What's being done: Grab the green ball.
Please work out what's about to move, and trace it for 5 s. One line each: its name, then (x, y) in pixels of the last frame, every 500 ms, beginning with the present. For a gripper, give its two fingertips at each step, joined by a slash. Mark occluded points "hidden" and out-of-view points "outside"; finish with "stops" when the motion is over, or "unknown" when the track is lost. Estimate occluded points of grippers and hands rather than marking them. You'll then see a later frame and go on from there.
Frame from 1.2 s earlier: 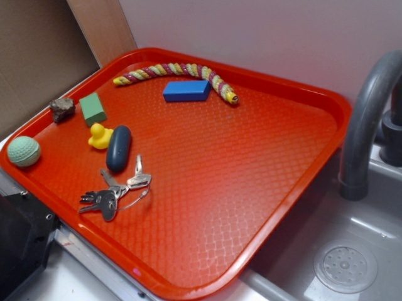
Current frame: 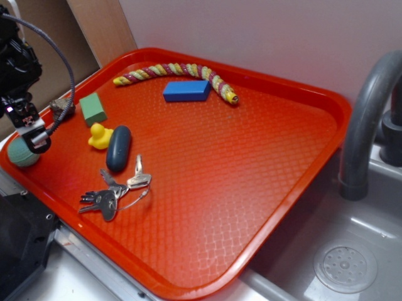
green dimpled ball: (24, 151) (23, 152) (23, 153) (25, 155) (26, 156) (23, 153) (20, 151) (19, 152) (21, 153) (20, 153) (24, 139)
robot's right gripper: (38, 123)/(55, 146) (34, 150)/(49, 177) (36, 152)/(48, 172) (40, 146)/(47, 157) (41, 144)/(48, 152) (33, 136)/(51, 156) (11, 138)/(36, 163) (15, 146)/(31, 163) (25, 149)/(34, 161) stops

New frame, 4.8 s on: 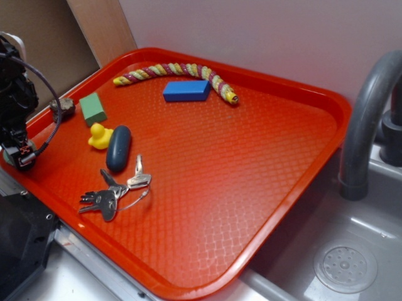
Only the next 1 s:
green dimpled ball: (19, 152) (32, 118) (36, 19)
robot's right gripper: (22, 151)/(31, 163) (40, 128)/(50, 140) (53, 23)/(69, 26)

